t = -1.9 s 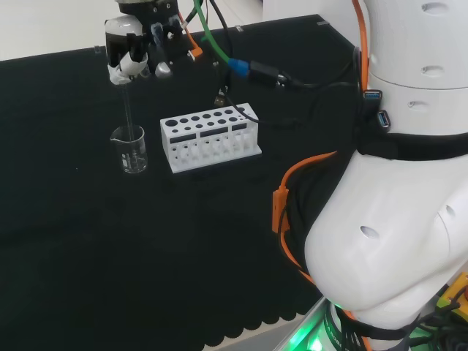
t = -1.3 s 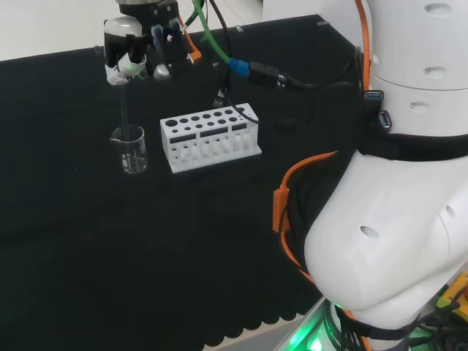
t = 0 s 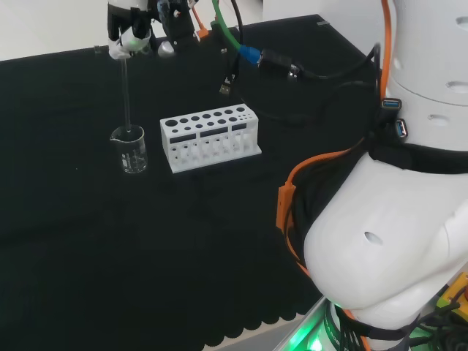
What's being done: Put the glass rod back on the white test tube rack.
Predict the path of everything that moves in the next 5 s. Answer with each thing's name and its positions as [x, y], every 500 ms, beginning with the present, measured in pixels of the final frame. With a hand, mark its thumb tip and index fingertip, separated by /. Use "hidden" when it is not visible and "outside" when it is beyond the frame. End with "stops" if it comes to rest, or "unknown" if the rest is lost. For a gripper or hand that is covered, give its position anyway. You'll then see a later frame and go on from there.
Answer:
glass rod: [125, 82] [128, 69] [145, 52] [160, 51] [175, 51] [180, 49] [175, 50] [177, 57] [187, 65] [187, 68] [181, 66]
five-fingered robot hand: [120, 53]/[116, 50] [123, 38]/[119, 34] [140, 20]/[137, 17] [155, 21]/[152, 17] [170, 21]/[167, 17] [176, 20]/[172, 16] [170, 20]/[166, 17] [172, 27]/[168, 23] [183, 35]/[179, 31] [182, 38]/[179, 34] [176, 36]/[172, 33]

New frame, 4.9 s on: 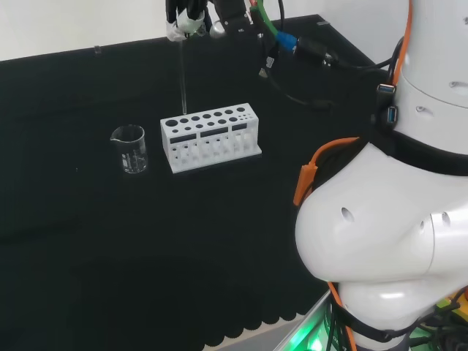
glass rod: [181, 66] [180, 69] [179, 73] [181, 78] [182, 84] [181, 93] [181, 101] [181, 108] stops
five-fingered robot hand: [176, 36]/[173, 32] [174, 39]/[170, 35] [173, 42]/[170, 39] [175, 47]/[172, 44] [176, 54]/[172, 50] [175, 62]/[171, 58] [174, 70]/[170, 66] [172, 78]/[167, 73] [173, 81]/[169, 76] [176, 82]/[171, 77] [176, 81]/[171, 69]

